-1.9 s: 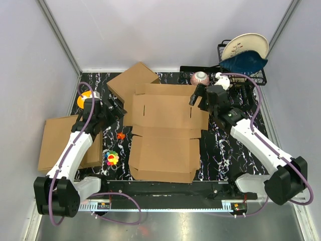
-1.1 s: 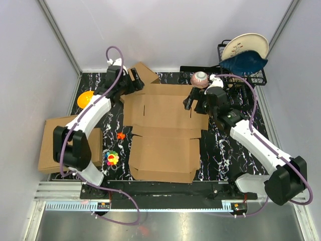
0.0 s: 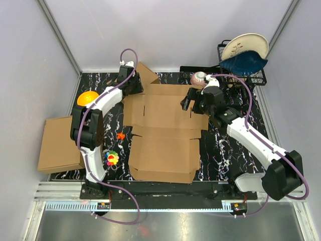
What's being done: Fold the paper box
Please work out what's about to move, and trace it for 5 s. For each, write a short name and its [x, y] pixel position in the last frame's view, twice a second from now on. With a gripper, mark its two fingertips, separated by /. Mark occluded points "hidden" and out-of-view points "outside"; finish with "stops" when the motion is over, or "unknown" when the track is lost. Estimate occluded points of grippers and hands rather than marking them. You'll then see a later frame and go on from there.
unfolded brown cardboard box: [166, 132] [169, 138] [174, 145] [179, 153] [179, 158] [179, 159] [179, 159] [179, 160] [176, 160] [172, 159] [168, 161]
left gripper: [142, 89]/[135, 92] [147, 100]/[141, 102] [151, 111]/[146, 113] [152, 124]/[148, 126] [152, 135]/[148, 136] [152, 137]/[148, 138] [153, 136]/[149, 137] [153, 136]/[149, 137] [153, 133]/[148, 134] [150, 127]/[145, 128] [144, 121]/[139, 124]
right gripper: [183, 108]/[194, 112] [184, 109]/[195, 113] [187, 111]/[198, 113] [187, 116]/[198, 117] [180, 125]/[190, 122] [176, 125]/[181, 121] [170, 122]/[175, 119] [168, 119]/[172, 117] [167, 116]/[170, 115] [167, 113]/[170, 113] [169, 118]/[171, 117]

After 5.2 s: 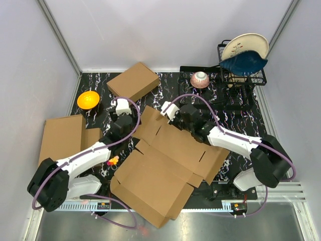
unfolded brown cardboard box: [167, 164] [167, 164] [168, 165] [169, 166] [170, 166] [170, 167] [170, 167] [171, 168] [173, 168] [170, 168] [170, 169]
left gripper: [140, 120]/[136, 124] [141, 130]/[138, 135] [142, 140]/[139, 147] [145, 144]/[142, 153] [152, 143]/[146, 147] [152, 145]/[146, 139] [148, 148]/[143, 151] [150, 150]/[146, 155] [158, 151]/[152, 154] [153, 143]/[146, 150] [142, 135]/[135, 126]
right gripper: [169, 123]/[171, 121] [168, 124]/[171, 122] [168, 125]/[171, 123] [168, 125]/[170, 124] [167, 126]/[170, 124] [167, 127]/[169, 125] [167, 127]/[169, 126] stops

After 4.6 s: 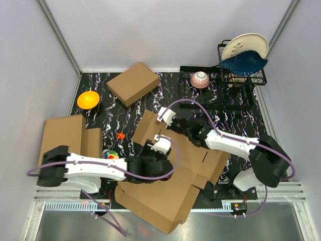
unfolded brown cardboard box: [170, 168] [170, 170] [168, 172] [173, 160] [180, 149] [184, 146] [185, 147] [186, 148] stops
left gripper: [149, 140]/[143, 147] [140, 133]/[133, 118] [144, 131]/[139, 115] [141, 126]/[134, 111] [140, 125]/[136, 113] [142, 126]/[142, 117] [145, 126]/[147, 116] [151, 123]/[153, 113] [157, 119]/[159, 109] [162, 116]/[164, 107] [164, 111]/[165, 104]
right gripper: [167, 128]/[169, 127] [166, 130]/[169, 129] [166, 132]/[168, 130] [165, 130]/[169, 126] [169, 122]/[173, 116] [174, 118]/[179, 113] [176, 119]/[181, 115] stops

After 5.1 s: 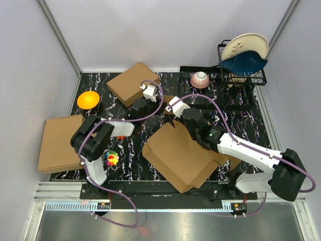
unfolded brown cardboard box: [187, 149] [187, 149] [187, 149] [187, 149] [187, 150] [185, 150] [182, 150] [181, 150] [179, 150] [177, 149] [182, 151]
right gripper: [176, 119]/[180, 115] [176, 119]/[180, 115] [176, 119]/[180, 115] [176, 119]/[180, 115] [176, 119]/[180, 115] [175, 118]/[179, 114] [174, 117]/[179, 113] [174, 117]/[181, 112] [175, 117]/[182, 112] [184, 114]/[191, 109] [186, 115]/[193, 111]

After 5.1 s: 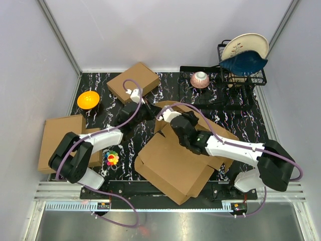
unfolded brown cardboard box: [184, 152] [185, 153] [185, 152] [186, 154] [188, 157] stops
left gripper: [161, 110]/[161, 108] [162, 114]/[162, 111] [164, 118]/[165, 115] [168, 122]/[168, 119] [171, 125]/[171, 122] [170, 141]/[170, 132] [168, 146]/[169, 139] [158, 148]/[163, 134] [159, 152]/[163, 140] [162, 152]/[166, 143] [167, 149]/[169, 140]
right gripper: [187, 116]/[193, 111] [187, 122]/[193, 116] [187, 125]/[193, 117] [189, 127]/[195, 120] [192, 130]/[199, 124] [193, 132]/[200, 125] [193, 133]/[198, 125] [193, 133]/[198, 126] [191, 132]/[196, 125] stops

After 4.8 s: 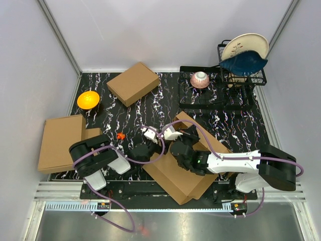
unfolded brown cardboard box: [187, 159] [187, 159] [187, 159] [186, 159] [186, 159] [187, 158] [193, 154] [191, 155] [190, 155] [188, 156] [187, 157]
left gripper: [166, 153]/[169, 143] [169, 144]/[170, 136] [172, 136]/[172, 129] [174, 129]/[173, 124] [176, 126]/[174, 122] [176, 126]/[174, 122] [175, 125]/[173, 121] [172, 125]/[172, 121] stops
right gripper: [190, 132]/[195, 125] [190, 132]/[195, 125] [190, 132]/[195, 125] [190, 132]/[195, 125] [190, 132]/[195, 125] [185, 127]/[194, 122] [183, 123]/[195, 120] [192, 121]/[205, 124] [198, 117]/[210, 125] [192, 116]/[203, 119] [180, 114]/[190, 114]

